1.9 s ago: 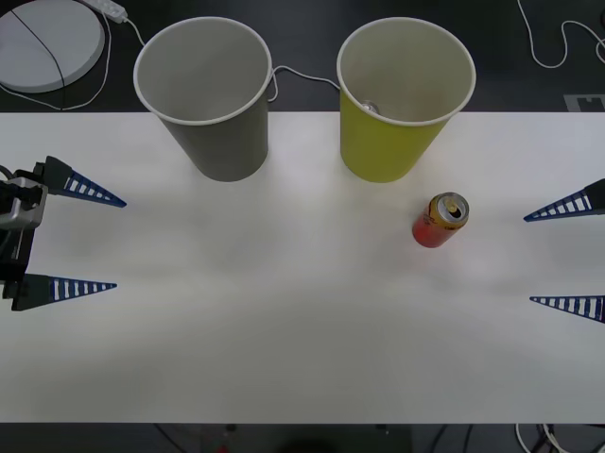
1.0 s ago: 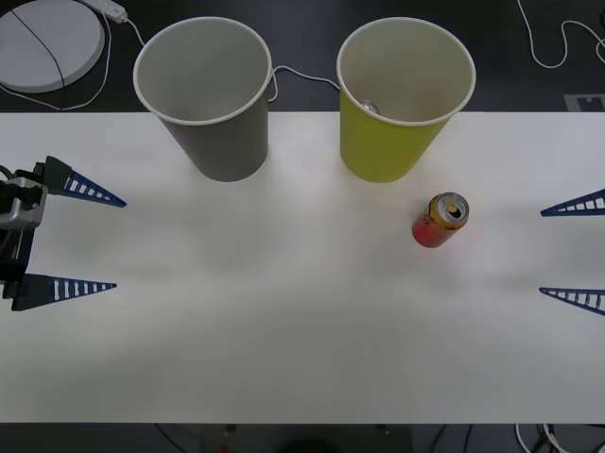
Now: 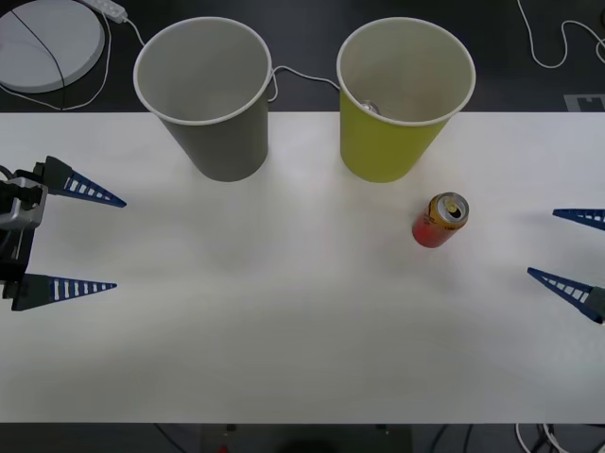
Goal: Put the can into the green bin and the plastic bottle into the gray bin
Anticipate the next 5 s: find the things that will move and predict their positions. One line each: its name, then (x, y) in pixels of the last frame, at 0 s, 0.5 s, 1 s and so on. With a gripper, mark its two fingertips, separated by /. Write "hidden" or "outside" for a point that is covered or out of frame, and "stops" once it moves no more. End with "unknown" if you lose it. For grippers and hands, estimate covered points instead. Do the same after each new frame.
red and gold soda can: (441, 220) (441, 220) (441, 220) (441, 220) (441, 220) (441, 220) (436, 219) (433, 218) (441, 220) (462, 224) (498, 224)
robot's right gripper: (530, 270)/(554, 216) (508, 267)/(540, 220) (484, 267)/(518, 224) (451, 259)/(486, 218) (424, 247)/(460, 208) (404, 236)/(441, 200) (406, 228)/(429, 205) (413, 221)/(421, 212) (422, 224)/(430, 214) (440, 233)/(447, 221) (475, 238)/(482, 226)

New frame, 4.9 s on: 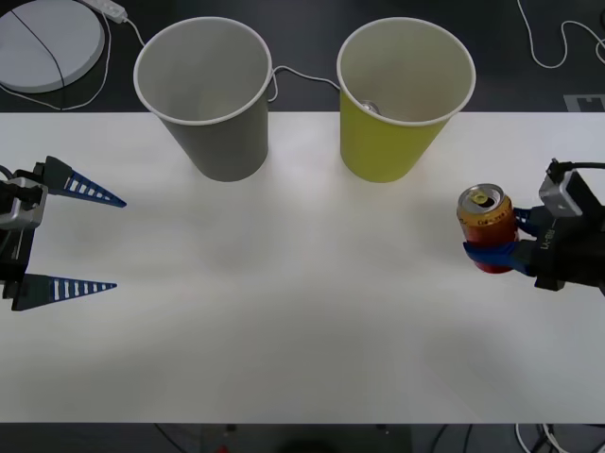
red and gold soda can: (489, 227) (524, 210) (549, 152) (534, 85) (478, 47) (441, 36) (421, 57) (403, 102) (395, 123) stops
robot's right gripper: (467, 239)/(473, 226) (502, 226)/(510, 213) (534, 179)/(543, 166) (515, 104)/(524, 92) (455, 62)/(465, 52) (416, 59)/(426, 50) (409, 59)/(431, 36) (418, 67)/(454, 25) (463, 93)/(490, 43) (505, 165)/(516, 98) (531, 228)/(529, 153)

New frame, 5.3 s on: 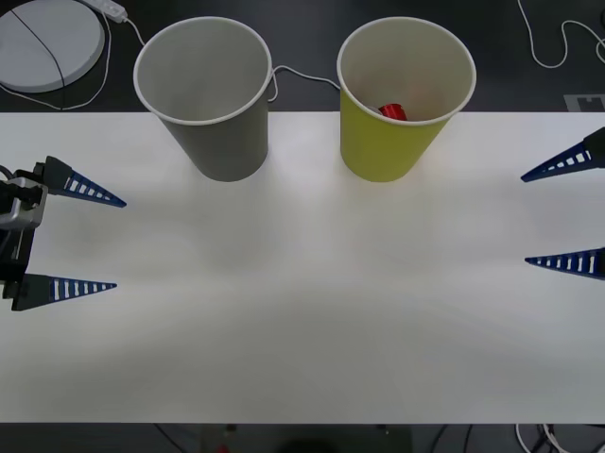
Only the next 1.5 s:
robot's right gripper: (529, 260)/(524, 184) (512, 283)/(506, 210) (510, 305)/(504, 232) (501, 305)/(496, 232)

